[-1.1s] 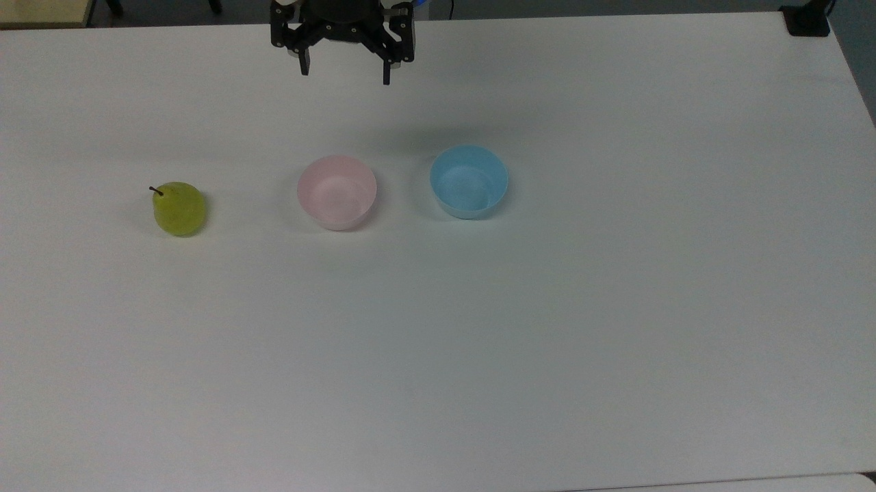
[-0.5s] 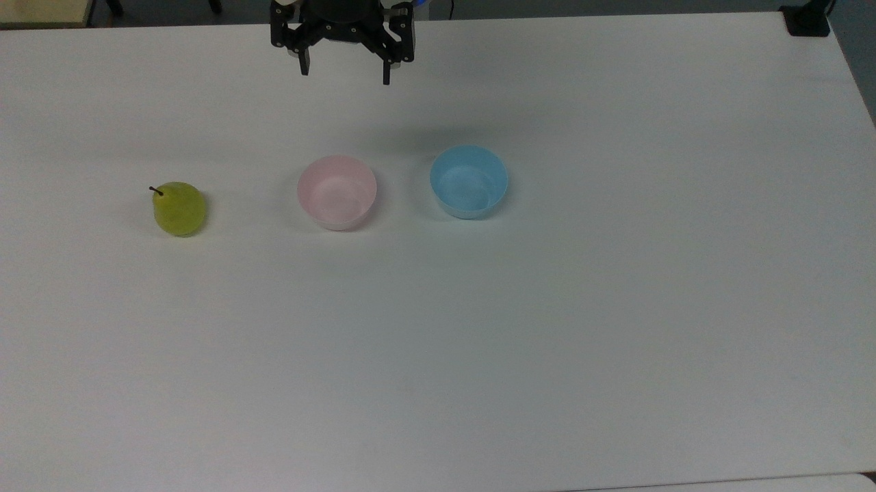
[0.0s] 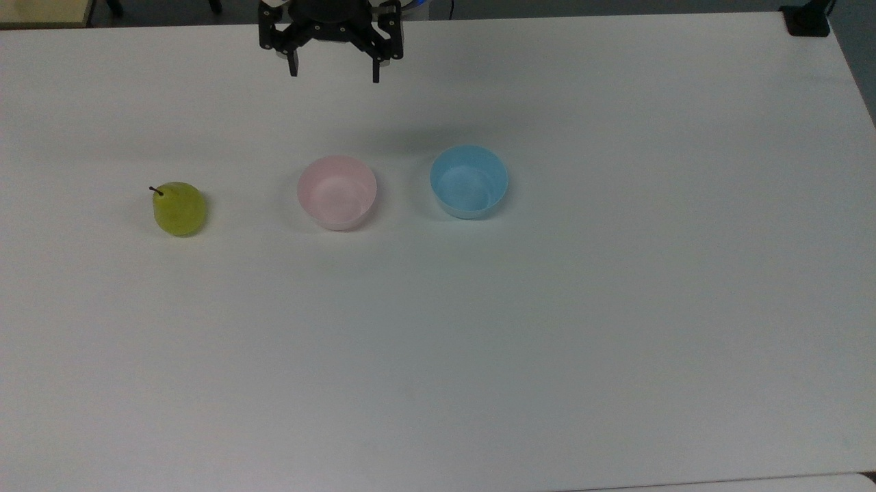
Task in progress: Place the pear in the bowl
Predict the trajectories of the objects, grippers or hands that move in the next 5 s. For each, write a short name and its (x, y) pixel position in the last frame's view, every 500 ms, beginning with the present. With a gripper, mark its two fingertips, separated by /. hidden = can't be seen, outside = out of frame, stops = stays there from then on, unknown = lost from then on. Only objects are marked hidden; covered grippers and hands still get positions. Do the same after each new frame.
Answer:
green pear: (179, 209) (179, 209) (179, 209) (179, 209) (177, 210) (174, 210) (170, 207) (150, 179) (193, 120) (273, 131) (331, 157)
gripper: (296, 72)/(370, 78) (214, 79)/(288, 78) (135, 140)/(205, 139) (140, 195)/(205, 193) (143, 207)/(204, 205) (151, 211)/(198, 210) (151, 211)/(195, 210) (122, 176)/(171, 176) (166, 117)/(220, 119) (269, 126)/(320, 128) (309, 157)/(355, 157)

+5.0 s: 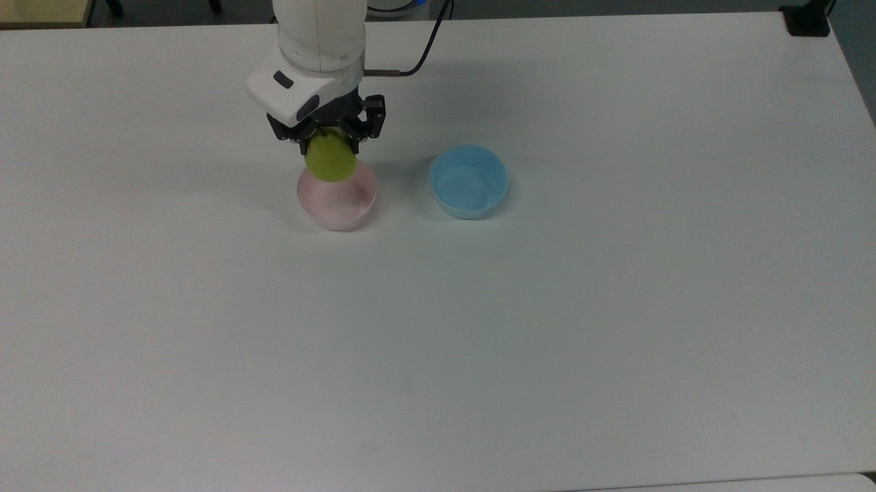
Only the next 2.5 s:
green pear: (330, 154) (340, 184) (343, 197) stops
gripper: (308, 155)/(354, 155) (319, 185)/(362, 184) (323, 202)/(365, 200) (311, 197)/(371, 195) (284, 130)/(354, 134) (287, 68)/(363, 75)

